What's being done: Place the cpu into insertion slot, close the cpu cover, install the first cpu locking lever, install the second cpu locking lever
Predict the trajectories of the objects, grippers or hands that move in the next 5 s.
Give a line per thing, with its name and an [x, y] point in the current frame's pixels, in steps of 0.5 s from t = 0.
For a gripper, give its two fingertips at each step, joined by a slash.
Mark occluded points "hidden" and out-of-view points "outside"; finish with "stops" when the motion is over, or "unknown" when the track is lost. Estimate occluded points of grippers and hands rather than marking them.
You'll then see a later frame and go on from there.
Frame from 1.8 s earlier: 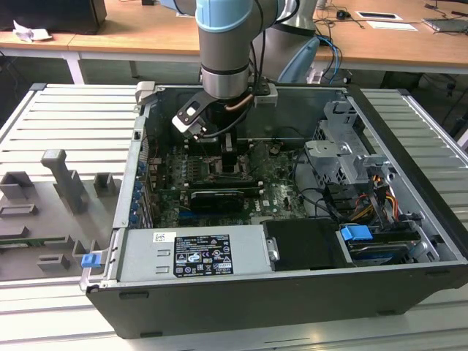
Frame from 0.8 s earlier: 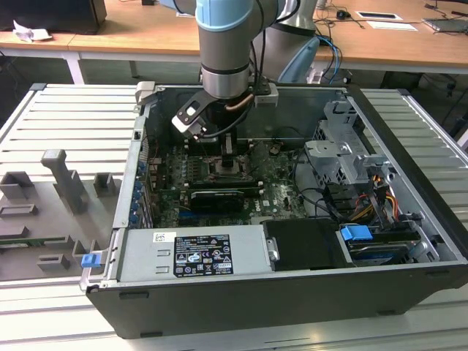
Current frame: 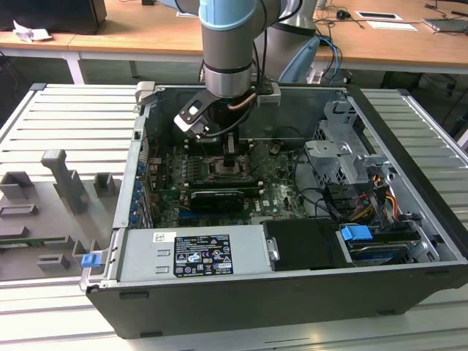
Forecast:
gripper: [228, 168]/[228, 168] [230, 167]/[230, 166] [230, 162]/[230, 162] [230, 159]/[230, 159] [231, 157]/[231, 157] [231, 156]/[231, 156] [232, 155]/[232, 155] [233, 153]/[233, 152] [233, 151]/[233, 150] [234, 148]/[234, 148] [235, 146]/[235, 146]

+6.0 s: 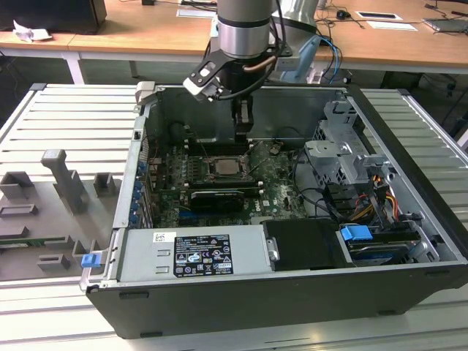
gripper: [240, 145]/[240, 144] [241, 145]/[241, 144] [242, 144]/[242, 144] [243, 144]/[243, 144] [245, 144]/[245, 144] [247, 144]/[247, 144] [249, 144]/[249, 144] [249, 144]/[249, 144] stops

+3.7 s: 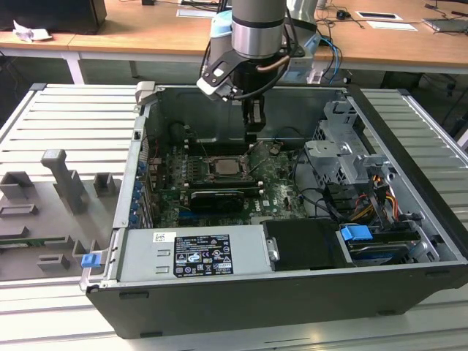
gripper: [250, 144]/[250, 144] [251, 144]/[251, 144] [251, 144]/[251, 144] [253, 144]/[253, 144] [254, 144]/[254, 144] [255, 144]/[255, 144] [256, 144]/[256, 144] [257, 144]/[257, 144] [259, 144]/[259, 143] [263, 143]/[263, 143] [267, 144]/[267, 144]

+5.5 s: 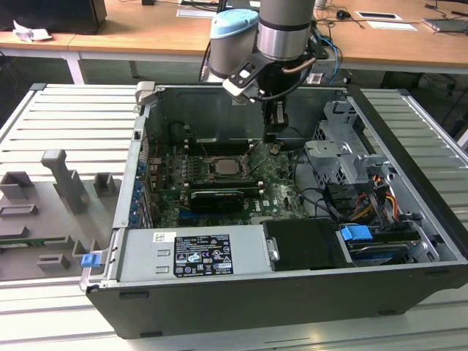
gripper: [269, 144]/[269, 144] [272, 146]/[272, 146] [276, 150]/[275, 150] [274, 155]/[274, 155] [274, 155]/[273, 155] [273, 155]/[273, 155] [272, 155]/[272, 155] [271, 155]/[271, 155] stops

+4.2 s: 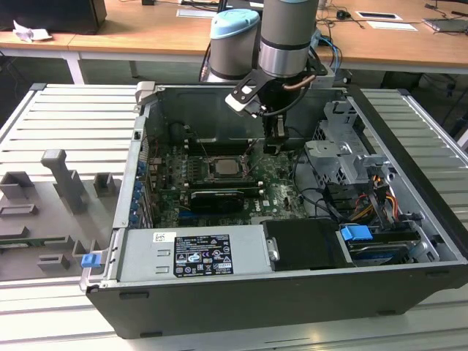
metal CPU socket cover: [252, 156] [251, 156] [250, 156] [250, 156] [249, 156] [249, 155] [248, 155] [247, 155] [246, 155] [246, 154] [241, 158]
gripper: [269, 155]/[269, 155] [268, 155]/[268, 155] [267, 155]/[267, 155] [266, 155]/[266, 155] [265, 155]/[265, 155] [264, 155]/[264, 155] [263, 155]/[263, 155] [261, 155]/[261, 155] [260, 155]/[260, 155] stops

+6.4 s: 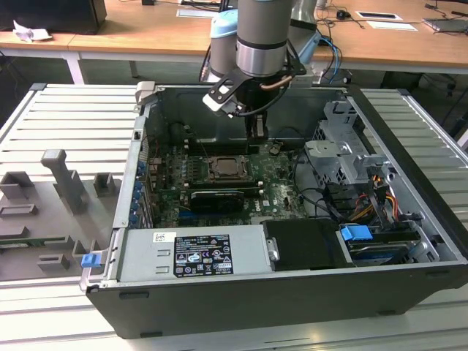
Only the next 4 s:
gripper: [252, 155]/[252, 155] [247, 157]/[247, 157] [239, 160]/[239, 159] [234, 161]/[234, 161] [231, 161]/[231, 161] stops

